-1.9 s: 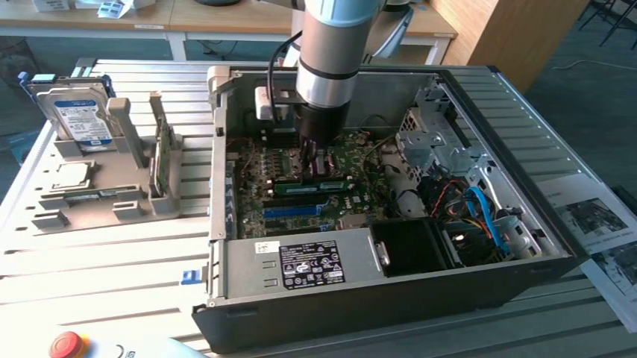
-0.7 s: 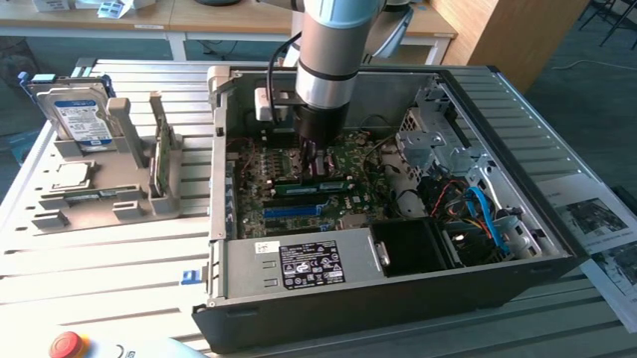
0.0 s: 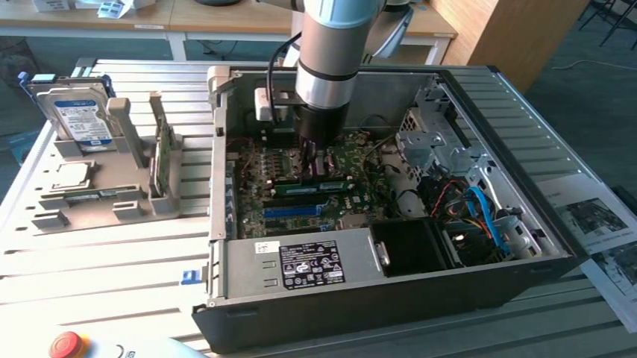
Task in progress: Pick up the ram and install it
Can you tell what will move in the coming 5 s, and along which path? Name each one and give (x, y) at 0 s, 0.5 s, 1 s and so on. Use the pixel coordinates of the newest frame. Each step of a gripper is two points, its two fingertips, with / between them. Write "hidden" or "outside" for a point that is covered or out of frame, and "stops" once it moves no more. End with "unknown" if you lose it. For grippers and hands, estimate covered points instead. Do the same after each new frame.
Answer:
gripper: (304, 184)/(304, 184) (304, 183)/(304, 183) (305, 180)/(305, 180) (305, 177)/(305, 177) (305, 173)/(305, 173) (306, 168)/(306, 168) (307, 156)/(307, 156) (307, 150)/(308, 151) (308, 145)/(308, 145) stops

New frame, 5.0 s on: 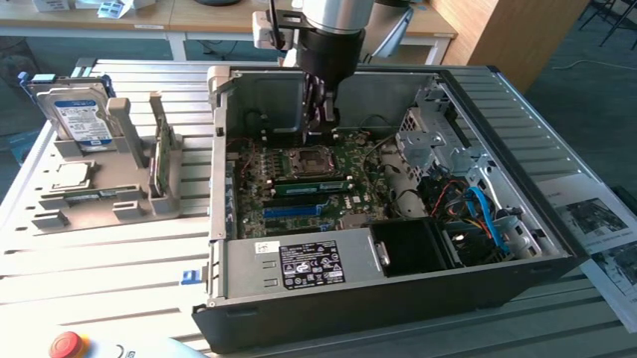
gripper: (309, 143)/(309, 143) (309, 143)/(309, 143) (310, 143)/(310, 143) (311, 143)/(311, 144) (311, 143)/(311, 144) (313, 143)/(313, 144) (317, 143)/(317, 144) (322, 144)/(322, 144) stops

